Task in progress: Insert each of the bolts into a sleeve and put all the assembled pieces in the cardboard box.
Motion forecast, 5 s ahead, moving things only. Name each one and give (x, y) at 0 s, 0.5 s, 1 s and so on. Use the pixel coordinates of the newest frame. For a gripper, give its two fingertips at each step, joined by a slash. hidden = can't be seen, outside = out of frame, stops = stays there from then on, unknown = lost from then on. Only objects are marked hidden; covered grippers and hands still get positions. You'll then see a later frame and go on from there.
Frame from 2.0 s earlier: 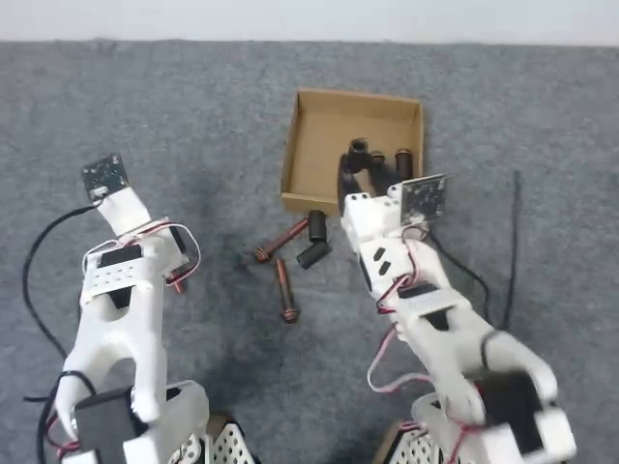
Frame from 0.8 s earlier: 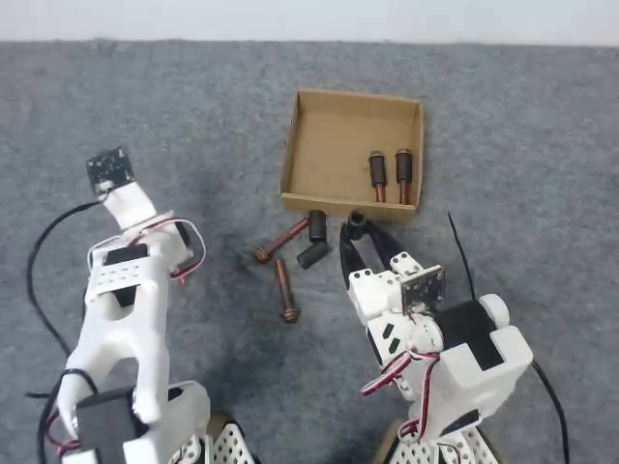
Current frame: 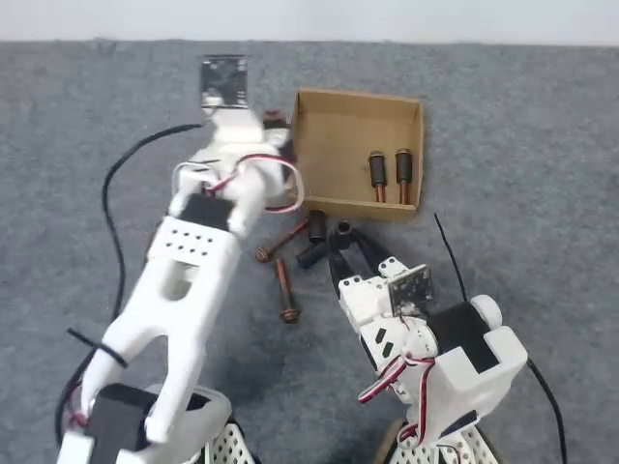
copper bolt: (274, 135) (317, 159) (333, 181) (332, 191) (331, 201) (331, 217) (332, 228) (337, 233) (338, 234) (344, 235) (353, 234)
left gripper: (268, 128)/(281, 128) (310, 152)/(324, 153) (326, 173)/(341, 175) (326, 184)/(341, 187) (324, 195)/(339, 198) (323, 211)/(339, 214) (322, 219)/(343, 225) (320, 217)/(353, 227) (302, 220)/(338, 225) (224, 190)/(262, 187) (149, 213)/(167, 210)

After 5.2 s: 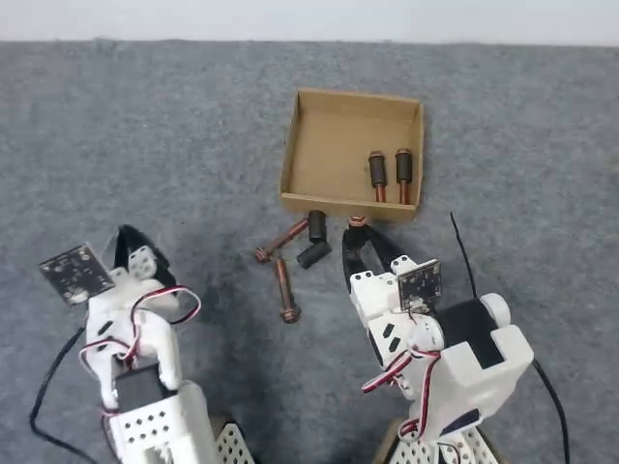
black sleeve: (357, 235) (372, 174) (377, 107) hidden hidden (330, 177) (319, 184) (319, 184) hidden hidden hidden
copper bolt: (357, 234) (372, 174) (377, 110) (371, 129) (360, 164) (333, 180) (323, 187) (323, 187) hidden hidden hidden
left gripper: (120, 227)/(127, 225) (136, 238)/(143, 237) (151, 243)/(158, 241) stops
right gripper: (346, 233)/(368, 229) (361, 171)/(383, 168) (365, 108)/(388, 108) (360, 125)/(384, 128) (358, 154)/(383, 159) (356, 154)/(390, 155) (354, 145)/(388, 146) (339, 175)/(369, 174) (316, 241)/(338, 237) (321, 270)/(339, 267) (319, 277)/(338, 274)

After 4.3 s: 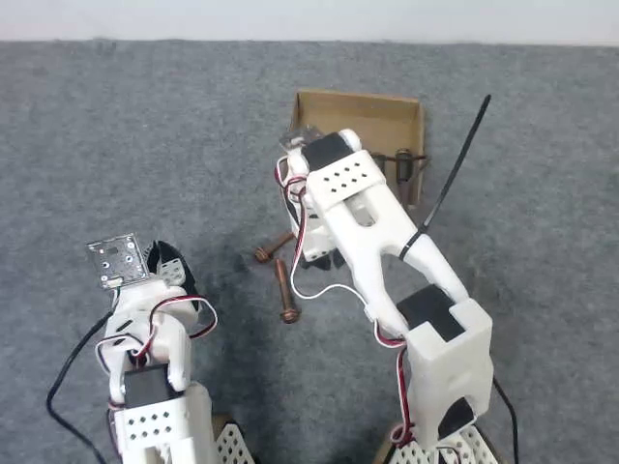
black sleeve: (313, 254) hidden hidden hidden hidden (313, 254) (317, 272) stops
left gripper: (153, 243)/(160, 241) (153, 243)/(160, 241) (153, 243)/(160, 241) (153, 243)/(160, 241) (153, 243)/(160, 241) (153, 243)/(160, 241) (153, 243)/(160, 241) (153, 243)/(160, 241) (160, 244)/(167, 242) (183, 251)/(198, 252) (210, 259)/(234, 263)
right gripper: (322, 268)/(339, 265) (320, 275)/(339, 271) (317, 281)/(338, 277) (314, 267)/(335, 263) (311, 252)/(332, 248) (308, 238)/(329, 233) (323, 245)/(343, 243) (377, 274)/(396, 272) (435, 315)/(455, 316) (446, 325)/(467, 328) (447, 328)/(467, 330)

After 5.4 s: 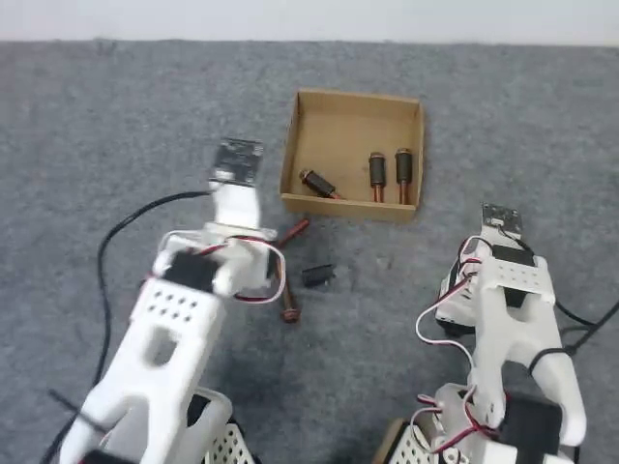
copper bolt: (281, 241) (281, 241) (281, 241) (281, 241) (281, 241) (281, 241) (279, 237) (266, 226) (254, 215) stops
left gripper: (232, 266)/(263, 272) (236, 255)/(264, 266) (240, 243)/(265, 260) (247, 242)/(270, 255) (257, 247)/(279, 249) (264, 250)/(283, 245) (264, 239)/(273, 245) (248, 223)/(255, 229) (238, 212)/(246, 201) stops

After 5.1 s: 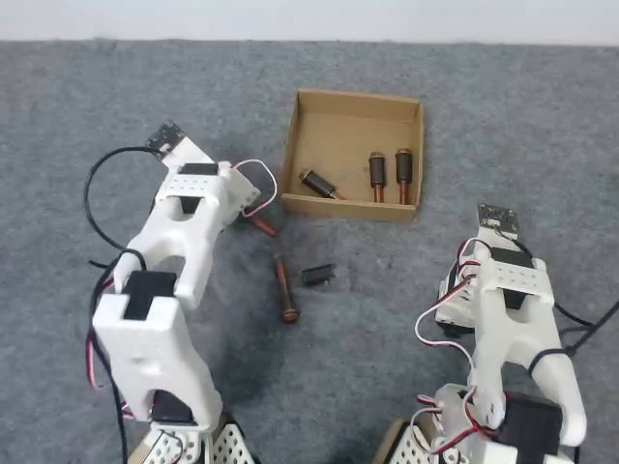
black sleeve: hidden hidden hidden hidden hidden (468, 178) (429, 141) (404, 150) (380, 169) (359, 206) (341, 236)
copper bolt: (250, 215) (243, 230) (236, 245) (229, 260) (221, 261) (221, 259) (221, 258) (221, 257) (221, 256) (224, 255) (232, 248)
left gripper: (234, 212)/(243, 201) (231, 223)/(241, 216) (228, 234)/(240, 231) (224, 245)/(238, 246) (214, 246)/(227, 246) (214, 244)/(227, 244) (214, 243)/(227, 243) (214, 242)/(227, 242) (215, 241)/(228, 241) (217, 240)/(230, 240) (225, 234)/(239, 234)
right gripper: (448, 331)/(468, 333) (448, 331)/(468, 333) (448, 331)/(468, 333) (448, 331)/(468, 333) (457, 268)/(480, 271) (456, 182)/(479, 185) (417, 145)/(442, 147) (391, 152)/(417, 152) (367, 171)/(393, 169) (347, 209)/(371, 204) (331, 239)/(353, 233)

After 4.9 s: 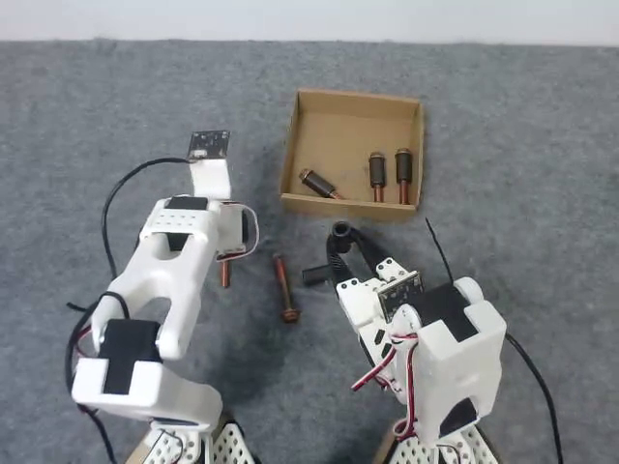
copper bolt: (225, 254) (259, 223) (292, 192) (326, 160) (335, 188) (333, 192) (330, 189) (327, 186) (327, 190) (329, 198) (333, 216)
left gripper: (219, 240)/(232, 240) (252, 211)/(266, 211) (286, 182)/(300, 182) (319, 153)/(334, 154) (328, 181)/(343, 183) (326, 185)/(342, 188) (324, 179)/(341, 183) (322, 176)/(338, 179) (321, 182)/(337, 185) (323, 192)/(338, 195) (325, 210)/(341, 213)

